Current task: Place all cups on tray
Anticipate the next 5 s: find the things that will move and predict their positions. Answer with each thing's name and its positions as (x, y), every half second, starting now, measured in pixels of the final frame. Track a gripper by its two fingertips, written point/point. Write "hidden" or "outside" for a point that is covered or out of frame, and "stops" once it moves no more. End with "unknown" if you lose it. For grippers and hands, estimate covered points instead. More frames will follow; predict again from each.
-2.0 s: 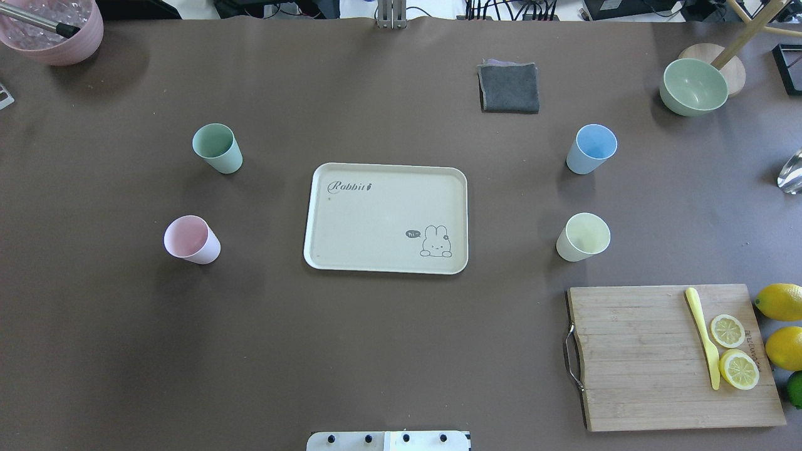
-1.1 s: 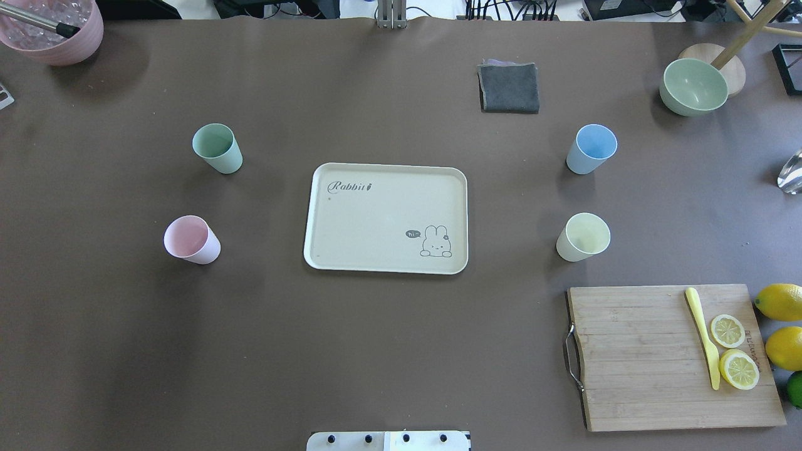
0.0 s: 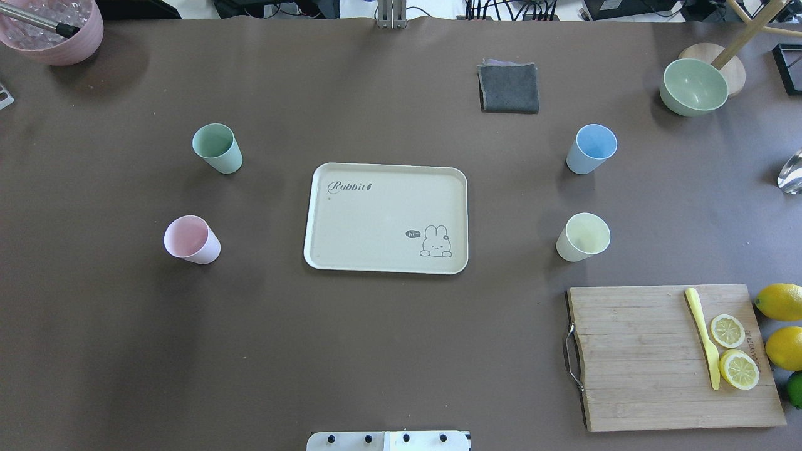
pale yellow cup: (583, 237) (583, 237) (583, 237) (583, 237) (583, 237) (577, 234) (570, 230) (563, 226) (502, 206) (452, 213) (443, 221)
pink cup: (192, 239) (192, 239) (192, 239) (192, 239) (192, 239) (192, 239) (192, 239) (192, 239) (192, 239) (201, 236) (253, 214)
robot's left gripper: outside outside outside outside (41, 163)/(89, 163) (102, 168)/(148, 167) (112, 173)/(158, 172) (132, 197)/(176, 197) (155, 227)/(193, 230) (182, 236)/(191, 237) (237, 213)/(238, 213)
robot's right gripper: outside outside outside (732, 184)/(777, 180) (640, 197)/(684, 195) (584, 226)/(627, 222) (590, 234)/(622, 231) (581, 225)/(584, 225) (516, 207)/(518, 207) (469, 216)/(470, 216) (458, 218)/(465, 218)

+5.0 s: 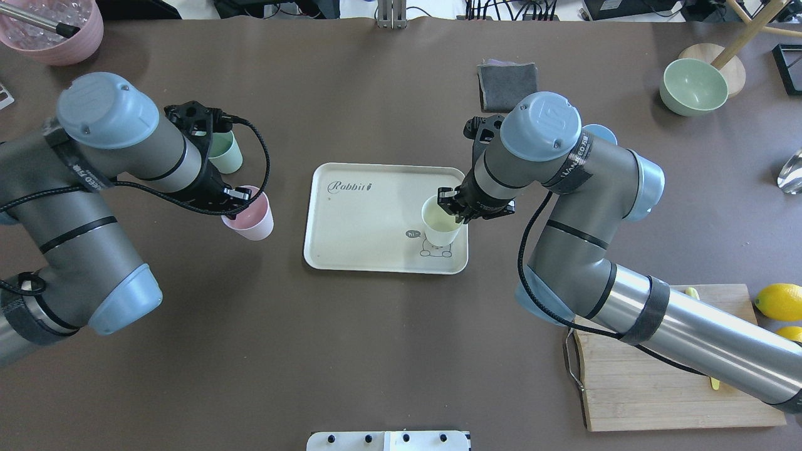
pink cup: (248, 214) (302, 214) (328, 232) stops
blue cup: (591, 148) (591, 148) (591, 148) (591, 148) (591, 148) (572, 147) (516, 146) (464, 158) (446, 178) stops
green cup: (218, 148) hidden hidden (218, 148) hidden hidden (218, 148) (218, 148) (221, 149) (264, 159) (307, 170)
robot's left gripper: (232, 215)/(234, 215) (288, 215)/(290, 215) (310, 231)/(312, 231) (313, 234)/(315, 234) (293, 219)/(327, 219) (242, 166)/(290, 168) (177, 129)/(223, 139) (160, 122)/(202, 132) (177, 132)/(216, 141) (209, 139)/(213, 140) (275, 152)/(277, 152)
robot's right gripper: (459, 218)/(464, 219) (475, 189)/(509, 194) (572, 130)/(617, 133) (609, 119)/(654, 119) (595, 136)/(639, 136) (588, 153)/(619, 153) (534, 146)/(535, 147) (478, 164)/(479, 164) (465, 182)/(466, 182) (457, 182)/(471, 185) (482, 144)/(526, 154)

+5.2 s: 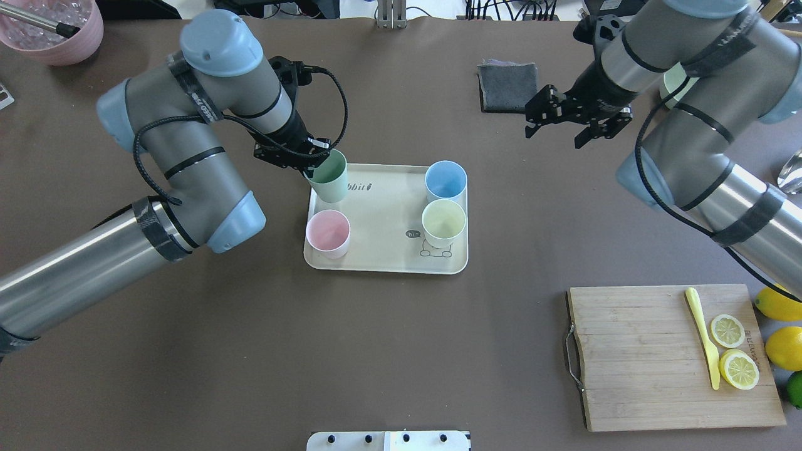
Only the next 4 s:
green cup: (327, 175) (348, 188) (342, 182) stops
robot's left gripper: (308, 172)/(309, 172) (332, 187)/(333, 187) (325, 173)/(327, 173) (288, 144)/(322, 145) (88, 79)/(143, 97) outside outside outside outside
robot's right gripper: (526, 136)/(572, 145) (582, 138)/(627, 143) (585, 139)/(630, 144) (598, 128)/(645, 133) (711, 113)/(762, 113) outside outside outside outside

